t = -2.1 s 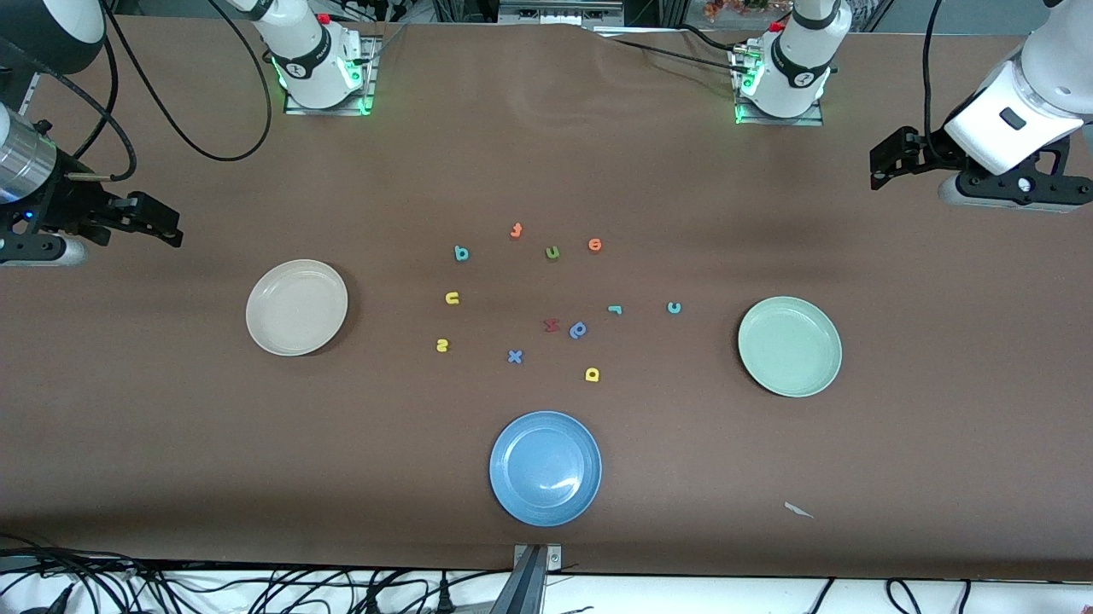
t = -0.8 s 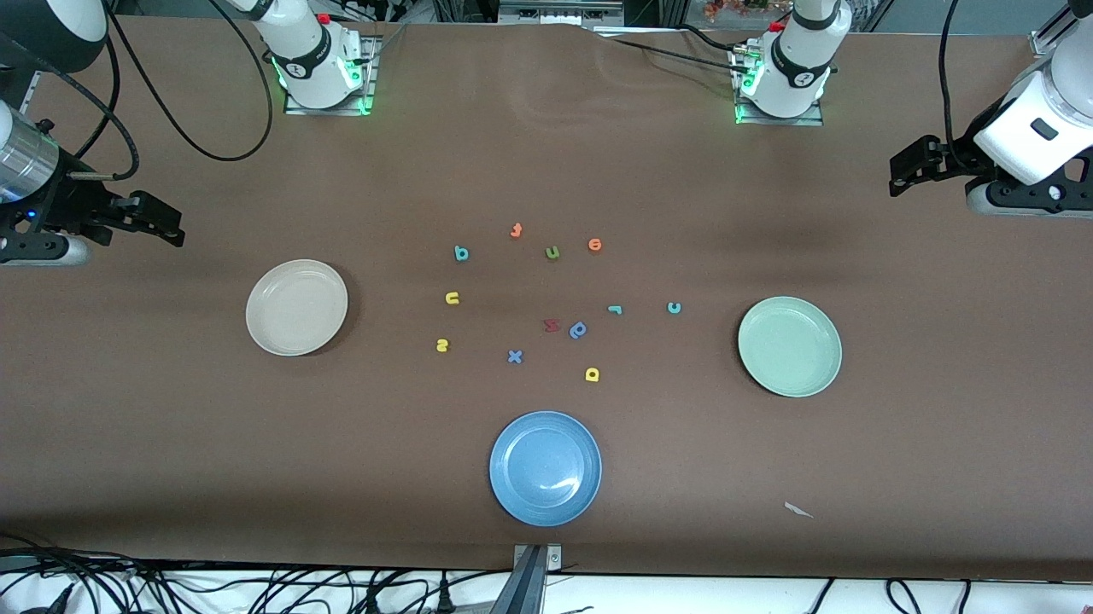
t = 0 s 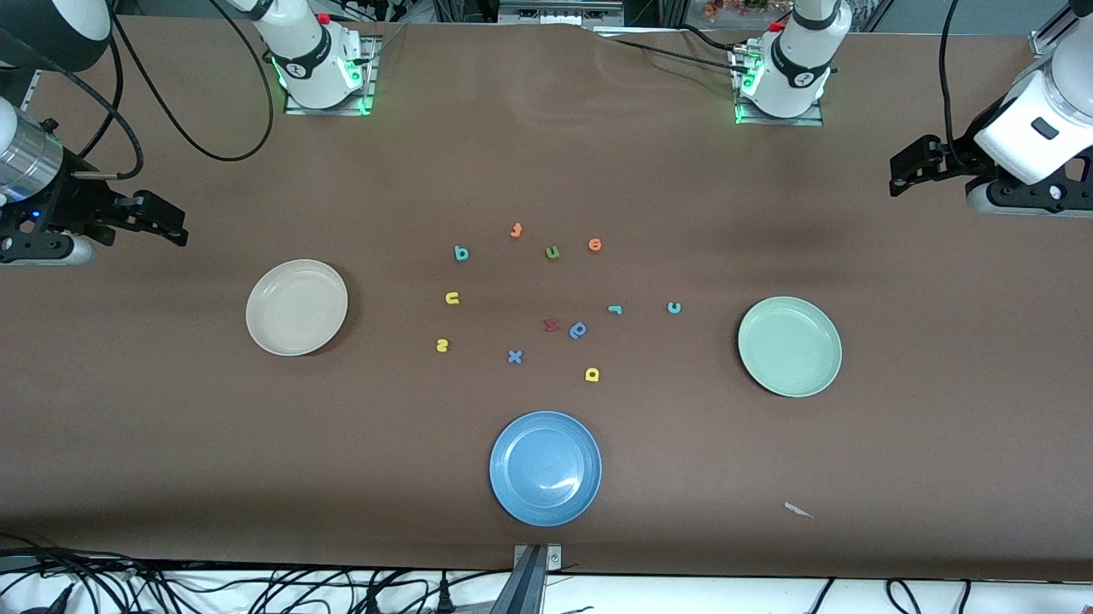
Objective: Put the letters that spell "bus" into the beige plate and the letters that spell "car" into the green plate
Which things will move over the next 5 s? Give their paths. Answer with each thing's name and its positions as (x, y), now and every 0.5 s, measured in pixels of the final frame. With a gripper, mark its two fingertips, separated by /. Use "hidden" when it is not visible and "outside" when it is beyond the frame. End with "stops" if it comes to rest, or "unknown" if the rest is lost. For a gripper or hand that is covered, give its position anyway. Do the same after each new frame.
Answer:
robot's left gripper: (894, 193)/(963, 196) (894, 193)/(963, 196) (893, 193)/(963, 196) (891, 196)/(960, 199) (891, 196)/(960, 199) (891, 196)/(959, 199) (891, 196)/(959, 199) (877, 202)/(944, 206) (766, 244)/(825, 255) (699, 305)/(750, 314) (670, 316)/(710, 323)
robot's right gripper: (116, 240)/(183, 240) (123, 238)/(190, 237) (123, 238)/(190, 237) (123, 238)/(189, 237) (123, 238)/(189, 237) (123, 238)/(189, 237) (123, 238)/(189, 237) (123, 238)/(189, 237) (123, 238)/(190, 237) (124, 238)/(191, 238) (172, 253)/(236, 254)

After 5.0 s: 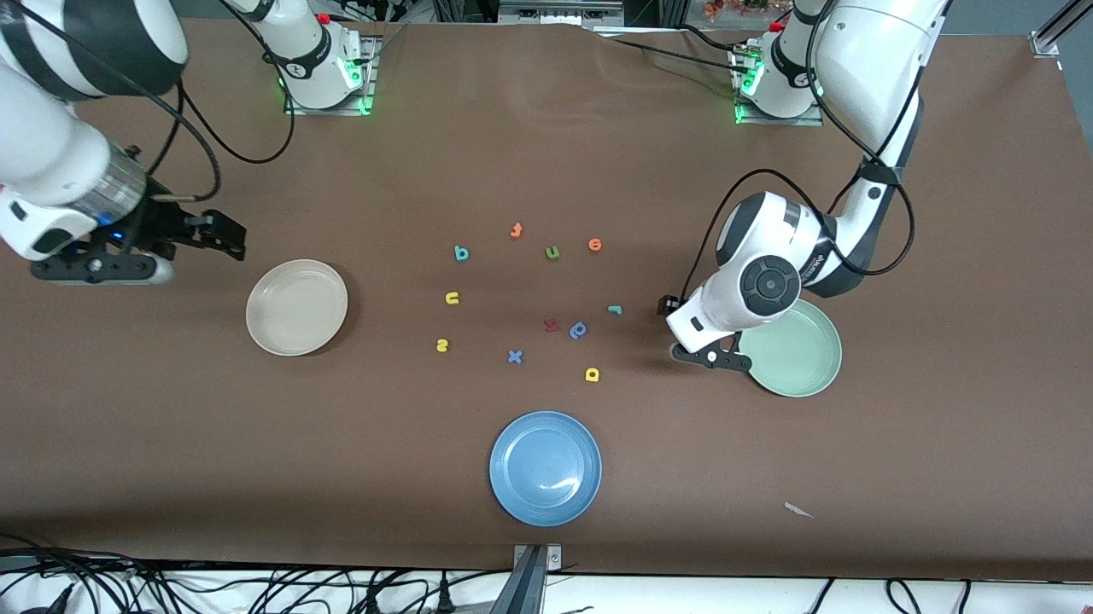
robot's left gripper: (670, 316)/(710, 323) (657, 307)/(692, 313) (657, 304)/(683, 308) (664, 304)/(677, 307) (682, 306)/(695, 308) (761, 328)/(774, 331) (773, 327)/(798, 332) (687, 310)/(733, 317) (610, 291)/(656, 299) (591, 301)/(626, 309) (600, 305)/(626, 311)
robot's right gripper: (172, 253)/(236, 254) (259, 282)/(317, 285) (363, 296)/(413, 304) (398, 318)/(443, 327) (408, 326)/(451, 337) (415, 334)/(456, 345) (424, 340)/(454, 348) (428, 343)/(449, 348) (431, 345)/(444, 348) (434, 347)/(444, 349) (420, 334)/(431, 336)

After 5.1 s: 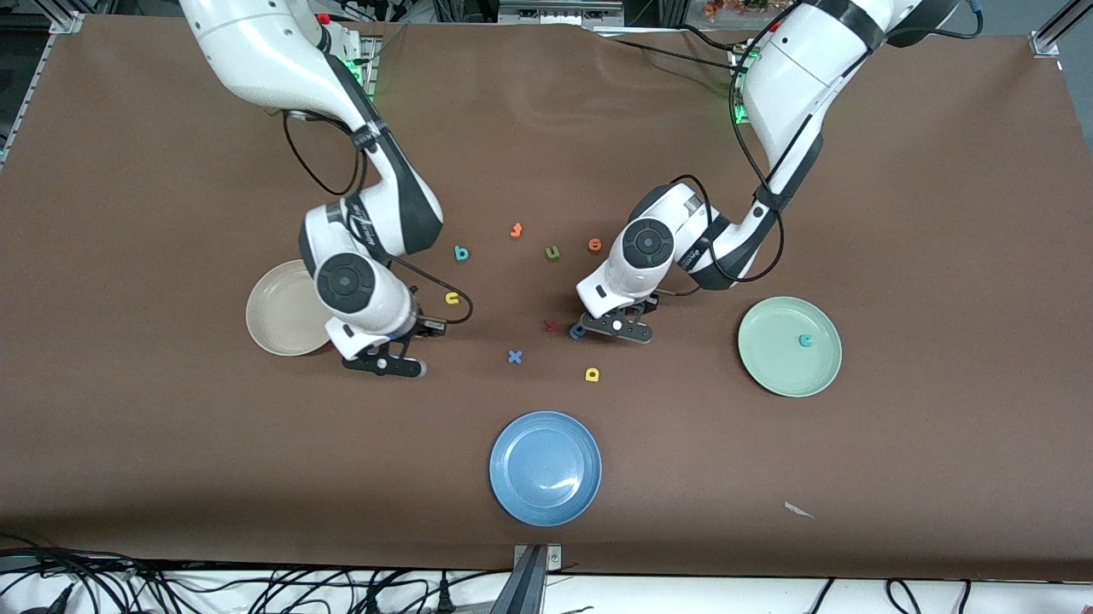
robot's left gripper: (601, 305)/(625, 311) (615, 313)/(628, 316) (701, 334)/(715, 335) (762, 337)/(781, 338) (712, 338)/(759, 346) (638, 346)/(685, 360) (592, 365)/(636, 380) (577, 367)/(619, 383) (576, 366)/(608, 377) (584, 372)/(596, 376) (620, 377)/(632, 380)
robot's right gripper: (411, 331)/(422, 332) (333, 307)/(345, 307) (284, 307)/(297, 305) (280, 298)/(324, 295) (359, 285)/(403, 291) (410, 285)/(452, 293) (430, 292)/(472, 297) (420, 294)/(463, 297) (422, 295)/(461, 298) (427, 297)/(462, 299) (432, 299)/(460, 301)

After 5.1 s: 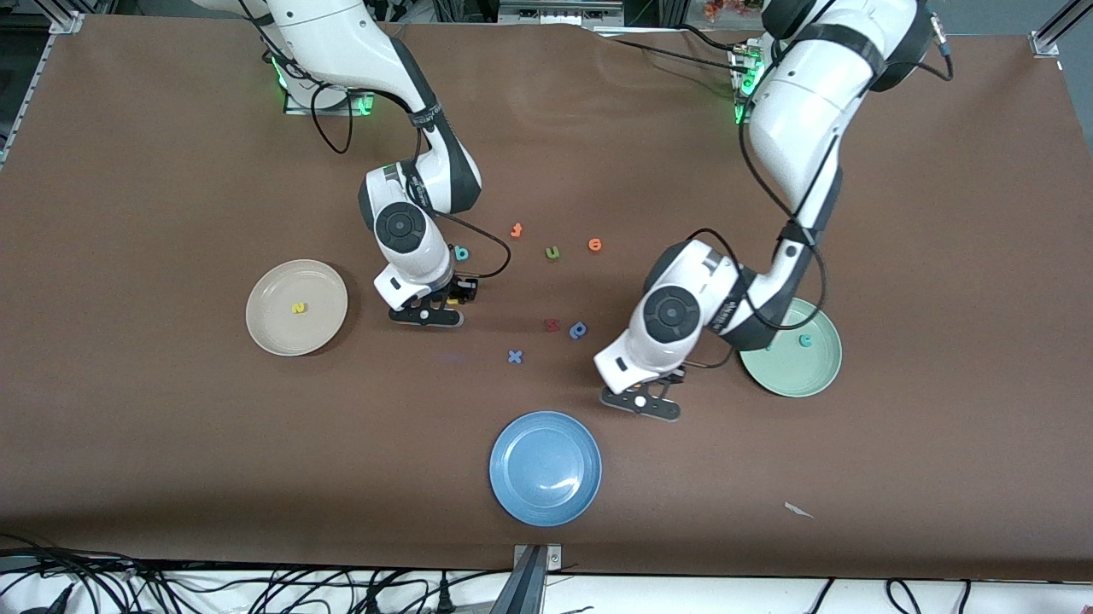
yellow letter u: (453, 298) (453, 300) (451, 304) (449, 304) (451, 306) (433, 305) (353, 298) hidden (306, 290) hidden hidden
robot's left gripper: (631, 376)/(644, 380) (726, 369)/(740, 374) (786, 351)/(799, 357) (777, 349)/(808, 365) (779, 326)/(830, 346) (831, 265)/(893, 283) (906, 226)/(977, 237) (893, 192)/(963, 201) stops
robot's right gripper: (434, 299)/(461, 301) (439, 298)/(461, 300) (441, 299)/(458, 300) (442, 299)/(454, 300) (445, 300)/(457, 301) (440, 303)/(453, 304) (355, 297)/(368, 295) (285, 295)/(299, 291) (286, 292)/(324, 287) (373, 267)/(417, 266) (419, 256)/(463, 256)

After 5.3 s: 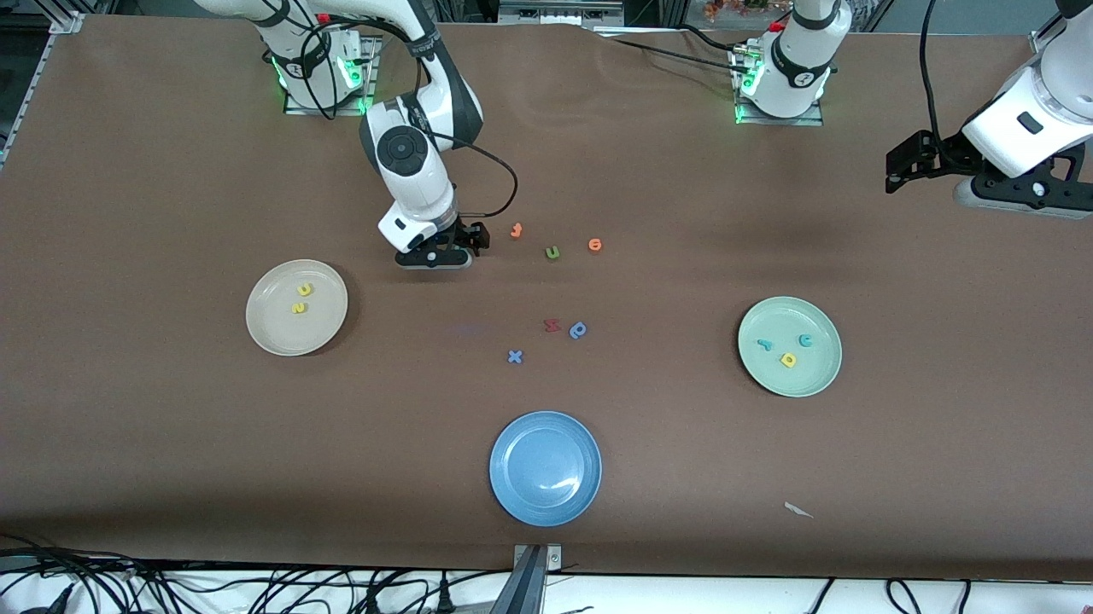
robot's right gripper: (431, 254)/(475, 253) (434, 253)/(475, 253) (444, 253)/(476, 253) (450, 255)/(475, 255) (452, 256)/(472, 256) (456, 256)/(470, 256) (457, 256)/(469, 256) (458, 256)/(470, 256) (391, 279)/(404, 277) (302, 294)/(315, 289) (273, 299)/(306, 287)

